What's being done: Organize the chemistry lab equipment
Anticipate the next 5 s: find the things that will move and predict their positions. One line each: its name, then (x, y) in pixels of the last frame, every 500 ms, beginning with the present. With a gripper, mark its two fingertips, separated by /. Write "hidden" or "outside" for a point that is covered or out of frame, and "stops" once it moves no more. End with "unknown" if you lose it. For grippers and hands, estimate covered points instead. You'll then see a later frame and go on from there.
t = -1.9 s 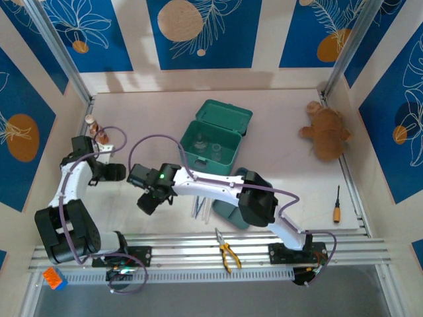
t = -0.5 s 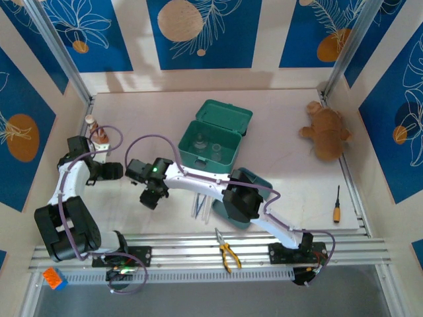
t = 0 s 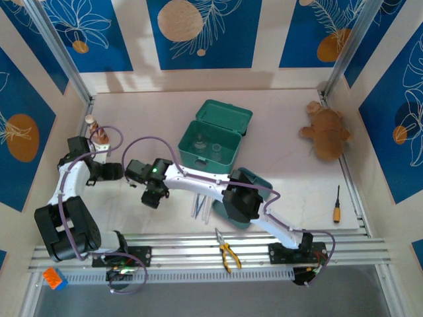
robot's right gripper: (153, 201)/(161, 186) (153, 202)/(159, 188) (154, 201)/(159, 189) (155, 190)/(161, 178) (150, 194)/(158, 177) (153, 202)/(161, 185) (155, 202)/(162, 186) (157, 200)/(162, 189) (159, 199)/(163, 190) (158, 167)/(164, 158) (183, 140)/(191, 133)

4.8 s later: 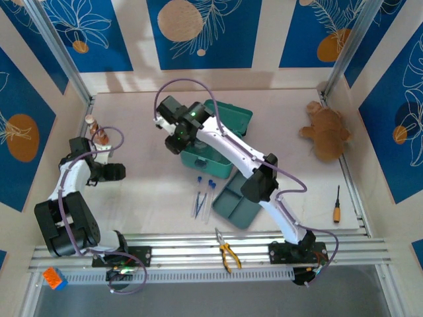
robot's right gripper: (175, 148)/(182, 139) (190, 140)/(198, 133) (194, 150)/(202, 143) (196, 148)/(203, 142) (195, 151)/(203, 145) (196, 151)/(204, 145) (195, 151)/(204, 145) (195, 151)/(205, 145) (197, 151)/(208, 144) (197, 150)/(207, 143) (195, 139)/(208, 131)

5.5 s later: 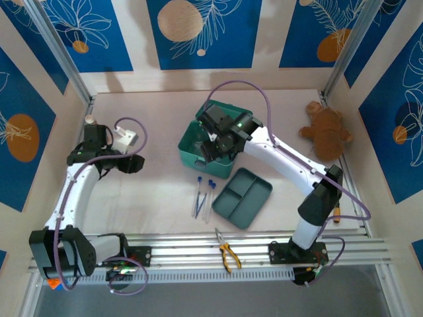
robot's left gripper: (128, 155)/(142, 161) (154, 160)/(165, 171) (171, 165)/(181, 177) (183, 176)/(192, 188) (185, 175)/(195, 186) (185, 176)/(195, 187) (189, 178)/(200, 189) (189, 181)/(200, 191) (188, 181)/(198, 189) (188, 186)/(194, 192) (190, 188)/(192, 189)
robot's right gripper: (209, 154)/(223, 147) (218, 179)/(231, 175) (221, 188)/(233, 185) (225, 190)/(236, 188) (224, 179)/(235, 179) (228, 170)/(238, 172) (230, 160)/(241, 162) (227, 159)/(238, 161) (228, 163)/(239, 164) stops

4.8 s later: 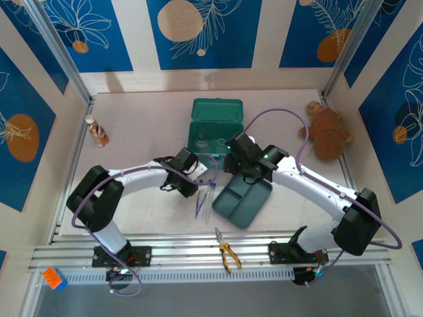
blue-capped test tube: (192, 197) (189, 194) (187, 192) (188, 192) (189, 192) (189, 192) (190, 192) (193, 188) (196, 185) (178, 159) (176, 147)
robot's left gripper: (191, 188)/(193, 190) (190, 186)/(192, 188) (190, 186)/(192, 188) (192, 187)/(193, 189) (192, 186)/(194, 188) (193, 186)/(195, 188) (193, 186)/(195, 189) (190, 183)/(196, 189) (183, 176)/(189, 182) (154, 152)/(162, 154) (140, 147)/(149, 148)
robot's right gripper: (229, 165)/(240, 166) (226, 162)/(237, 164) (209, 178)/(221, 181) (206, 180)/(215, 186) (200, 175)/(207, 182) (199, 175)/(204, 180) (201, 179)/(204, 182) (206, 182)/(209, 184) (203, 174)/(207, 175) (176, 148)/(181, 148) (166, 137)/(171, 135)

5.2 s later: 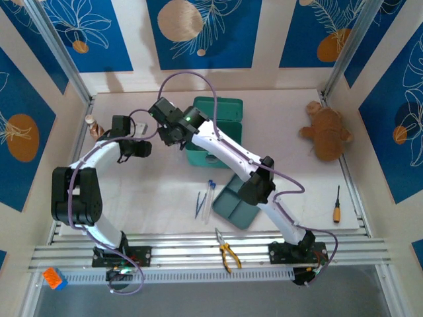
blue-capped test tube: (180, 145) (188, 172) (191, 177) (191, 177) (191, 177) (190, 177) (189, 178) (189, 177) (190, 177) (195, 179) (197, 181)
clear test tube rack: (161, 148) (161, 148) (161, 148) (161, 148) (161, 148) (161, 148) (161, 148) (161, 148) (161, 148) (160, 155) (157, 169)
robot's left gripper: (140, 148)/(148, 149) (143, 150)/(151, 152) (168, 158)/(174, 165) (168, 164)/(173, 171) (158, 159)/(165, 164) (152, 158)/(159, 163) (152, 158)/(159, 162) (152, 134)/(160, 137) (163, 132)/(171, 135) (162, 140)/(170, 143) (160, 155)/(168, 158)
robot's right gripper: (170, 135)/(175, 133) (178, 145)/(185, 141) (200, 171)/(211, 168) (193, 185)/(202, 181) (187, 180)/(194, 176) (184, 180)/(190, 176) (186, 179)/(191, 175) (188, 177)/(190, 175) (185, 172)/(187, 170) (192, 175)/(195, 173) (194, 177)/(197, 175)

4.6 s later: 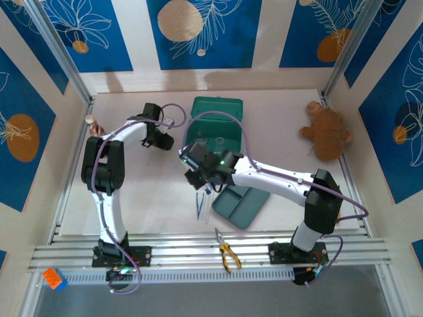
blue-capped test tube: (197, 180) (198, 181) (196, 182) (195, 183) (193, 181) (190, 181) (183, 181) (173, 180) (169, 178) (163, 174) (159, 172)
clear test tube rack: (159, 157) (157, 172) (157, 175) (157, 176) (160, 178) (163, 180) stops
robot's left gripper: (161, 143)/(169, 146) (160, 158)/(168, 161) (153, 156)/(162, 158) (138, 159)/(146, 159) (146, 170)/(153, 170) (149, 178)/(156, 177) (141, 169)/(148, 169) (147, 167)/(152, 165) (151, 166)/(155, 163) (152, 164)/(154, 161) (150, 162)/(151, 160)
robot's right gripper: (193, 175)/(196, 174) (193, 177)/(196, 175) (192, 177)/(195, 175) (190, 180)/(193, 178) (189, 179)/(192, 177) (189, 178)/(191, 177) (180, 180)/(182, 179) (171, 179)/(172, 177) (167, 178)/(169, 176) (159, 172)/(161, 171) (156, 171)/(158, 170)

